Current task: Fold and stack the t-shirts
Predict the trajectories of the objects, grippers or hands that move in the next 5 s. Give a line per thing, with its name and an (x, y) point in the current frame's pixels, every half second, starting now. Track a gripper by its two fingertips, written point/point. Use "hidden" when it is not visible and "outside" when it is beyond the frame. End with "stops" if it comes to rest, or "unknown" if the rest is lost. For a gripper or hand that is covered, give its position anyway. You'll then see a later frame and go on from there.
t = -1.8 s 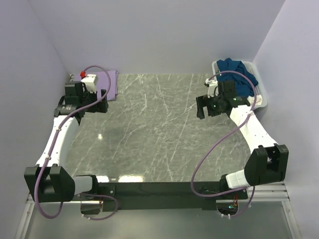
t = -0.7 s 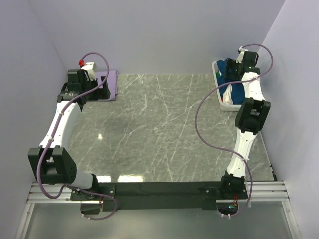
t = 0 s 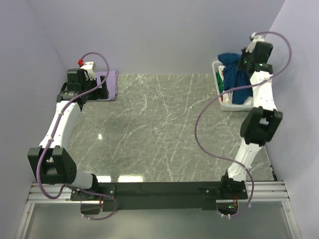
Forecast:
dark blue t-shirt: (236, 77) (202, 98) (176, 115) (170, 119) (171, 119) (170, 119) (164, 118) (161, 115) (161, 117) (154, 128) (153, 131)
robot's left gripper: (91, 94)/(108, 93) (93, 89)/(109, 89) (106, 99)/(120, 101) (143, 121)/(150, 131) (154, 132)/(156, 141) (140, 128)/(140, 128) (118, 120)/(118, 120) (108, 108)/(108, 108) (97, 117)/(97, 117) (96, 139)/(98, 146) (149, 96)/(155, 102)
robot's right gripper: (238, 64)/(238, 64) (223, 50)/(223, 50) (174, 104)/(183, 101) (187, 133)/(193, 132) (187, 138)/(189, 138) (198, 126)/(199, 126) (186, 129)/(194, 128) (195, 126)/(195, 126) (209, 107)/(209, 107) (200, 135)/(200, 135) (202, 131)/(202, 131)

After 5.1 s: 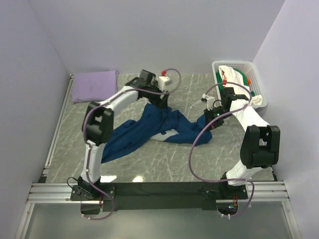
dark blue t-shirt: (154, 130) (155, 130) (150, 129) (154, 108) (158, 87) (165, 65) (161, 92) (160, 117) (160, 126) stops
robot's left gripper: (160, 101)/(167, 108) (160, 112)/(160, 112) (118, 99)/(118, 99) (96, 74)/(96, 74) (102, 51)/(102, 51) (92, 27)/(92, 27) (106, 111)/(106, 111) (104, 138)/(104, 138) (104, 130)/(105, 136) (113, 124)/(116, 128) (113, 125)/(115, 128)
robot's right gripper: (205, 131)/(205, 131) (206, 133)/(206, 133) (207, 132)/(207, 132) (218, 95)/(218, 95) (226, 54)/(226, 54) (239, 26)/(239, 26) (213, 112)/(213, 112) (213, 137)/(213, 137) (211, 132)/(215, 126) (208, 132)/(212, 130) (210, 136)/(215, 134)

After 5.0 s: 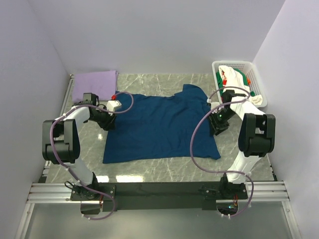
dark blue t-shirt: (160, 126) (160, 125) (157, 125) (157, 125) (157, 125) (153, 125) (153, 125) (154, 125) (154, 125) (154, 125) (157, 126)
robot's left gripper: (113, 125)/(115, 128) (112, 125)/(114, 128) (105, 117)/(108, 119) (122, 120)/(124, 124) (128, 120)/(131, 125) (128, 122)/(130, 127) (127, 122)/(129, 127) (125, 122)/(128, 127) (125, 122)/(127, 127) (122, 128)/(124, 132) (118, 131)/(118, 131)
robot's right gripper: (210, 136)/(215, 135) (194, 131)/(194, 131) (162, 143)/(164, 142) (202, 128)/(207, 128) (206, 134)/(207, 135) (179, 129)/(181, 128) (194, 129)/(199, 128) (191, 136)/(196, 137) (191, 133)/(195, 135) (191, 138)/(191, 138) (216, 145)/(216, 145)

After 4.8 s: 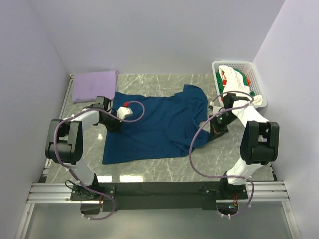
robot's left gripper: (119, 130)/(119, 131) (114, 135)/(114, 135) (106, 137)/(107, 140) (109, 127)/(111, 130) (110, 117)/(112, 119) (113, 111)/(116, 114) (120, 109)/(124, 114) (119, 118)/(124, 123) (119, 121)/(123, 124) (117, 123)/(121, 126) (115, 124)/(119, 128)
robot's right gripper: (209, 140)/(209, 140) (225, 152)/(225, 152) (219, 132)/(224, 130) (198, 125)/(199, 124) (203, 115)/(204, 115) (203, 114)/(206, 113) (187, 122)/(192, 121) (181, 129)/(187, 128) (184, 129)/(184, 129) (195, 151)/(195, 151) (197, 171)/(196, 170)

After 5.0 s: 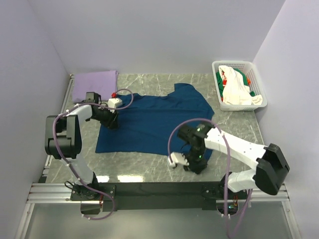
dark blue t-shirt: (158, 124) (160, 126) (160, 126) (160, 126) (160, 126) (160, 130) (161, 132) (161, 132) (161, 134) (160, 137) (159, 138)
robot's left gripper: (115, 124)/(119, 128) (136, 122)/(138, 130) (179, 138)/(178, 147) (191, 152)/(189, 159) (187, 160)/(187, 160) (178, 174)/(178, 174) (169, 183)/(167, 187) (132, 131)/(134, 134) (116, 139)/(118, 142) (109, 143)/(110, 146) (108, 107)/(111, 108)
robot's right gripper: (197, 174)/(196, 171) (201, 138)/(203, 135) (209, 141)/(211, 141) (210, 141)/(212, 141) (211, 140)/(213, 140) (211, 140)/(213, 140) (212, 140)/(214, 140) (214, 138)/(216, 137) (214, 147)/(216, 146) (216, 137)/(217, 136) (196, 104)/(197, 104)

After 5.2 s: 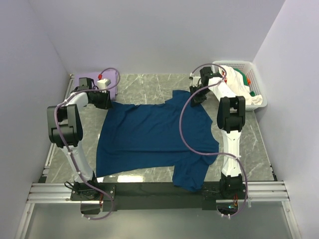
robot's left gripper: (110, 107)/(113, 108) (109, 114)/(111, 115) (104, 124)/(107, 124) (103, 121)/(106, 122) (103, 122)/(106, 123) (103, 121)/(106, 122) (103, 121)/(106, 121) (102, 120)/(105, 121) (103, 121)/(104, 121) stops
robot's right gripper: (191, 106)/(192, 106) (197, 111)/(197, 111) (199, 122)/(201, 122) (189, 94)/(195, 92) (180, 105)/(186, 101) (180, 104)/(186, 99) (180, 105)/(188, 99) (182, 104)/(186, 101) (187, 104)/(187, 104) (201, 85)/(201, 85) (198, 99)/(198, 99)

